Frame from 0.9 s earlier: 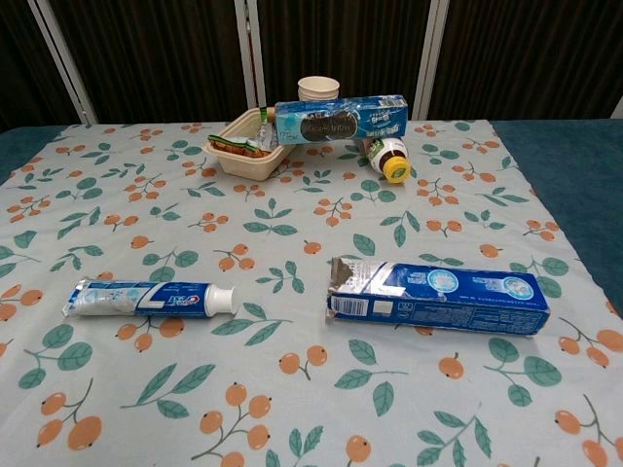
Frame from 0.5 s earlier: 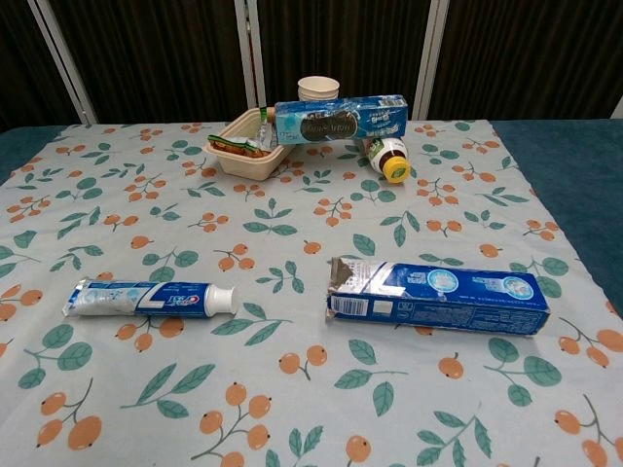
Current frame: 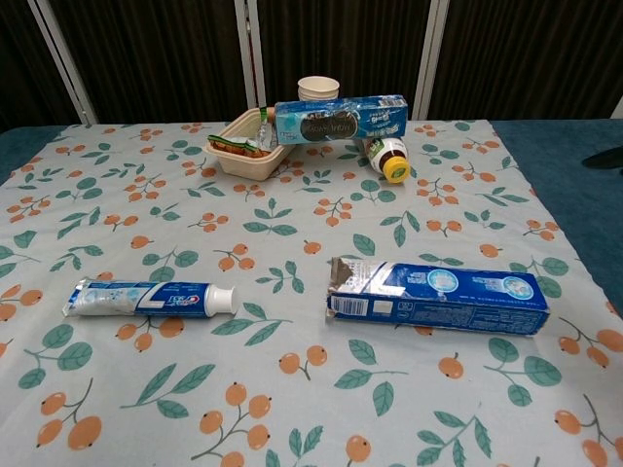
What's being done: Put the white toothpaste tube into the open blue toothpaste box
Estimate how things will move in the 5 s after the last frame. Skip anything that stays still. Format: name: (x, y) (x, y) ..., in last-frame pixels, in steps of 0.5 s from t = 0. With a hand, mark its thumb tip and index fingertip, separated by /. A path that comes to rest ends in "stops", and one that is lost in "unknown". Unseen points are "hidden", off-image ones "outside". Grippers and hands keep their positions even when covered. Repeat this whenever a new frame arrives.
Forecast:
white and blue toothpaste tube: (151, 299) (151, 299) (151, 299) (151, 299) (151, 299) (151, 299) (151, 299) (144, 303) (155, 244) (212, 161) (266, 113)
blue toothpaste box: (437, 297) (437, 297) (437, 297) (438, 295) (440, 284) (457, 266) (477, 244) (489, 233) (499, 219) (498, 212) (496, 207)
left robot hand: outside outside outside outside (0, 243)/(6, 185) (48, 276)/(74, 218) (99, 315)/(135, 261) (109, 322)/(126, 286) (123, 254)/(134, 227) (174, 162)/(186, 135) (224, 110)/(238, 83)
right robot hand: (621, 277)/(583, 163) (426, 320)/(388, 219) (404, 319)/(375, 227) (408, 320)/(382, 247) (405, 301)/(386, 240) (417, 278)/(401, 220) (433, 255)/(419, 197) (444, 245)/(428, 186) (455, 229)/(441, 169) (455, 220)/(442, 160) (453, 214)/(442, 155)

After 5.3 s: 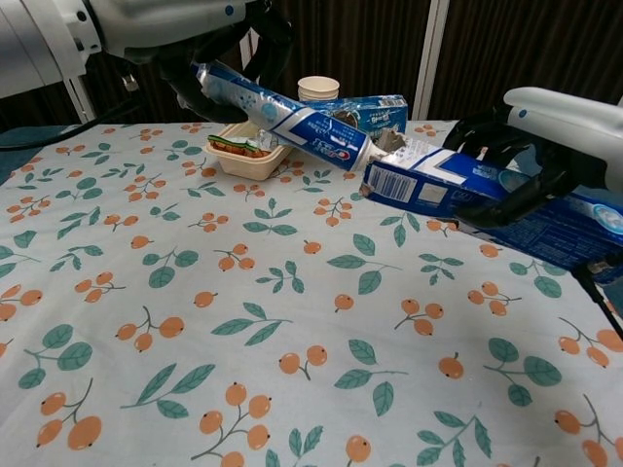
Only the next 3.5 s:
white and blue toothpaste tube: (287, 120) (376, 99) (439, 97) hidden hidden hidden hidden hidden
blue toothpaste box: (496, 205) (491, 175) (498, 137) (538, 98) (580, 74) (586, 100) (559, 250) (499, 304)
left robot hand: (246, 117)/(261, 91) (334, 98)/(347, 68) (369, 54)/(380, 15) outside (114, 95)/(88, 31) outside outside outside
right robot hand: (455, 212)/(444, 154) (449, 174)/(446, 111) (458, 125)/(473, 72) (506, 56)/(534, 21) (548, 8)/(579, 0) (581, 72)/(613, 24) (538, 229)/(553, 160) (460, 299)/(450, 211)

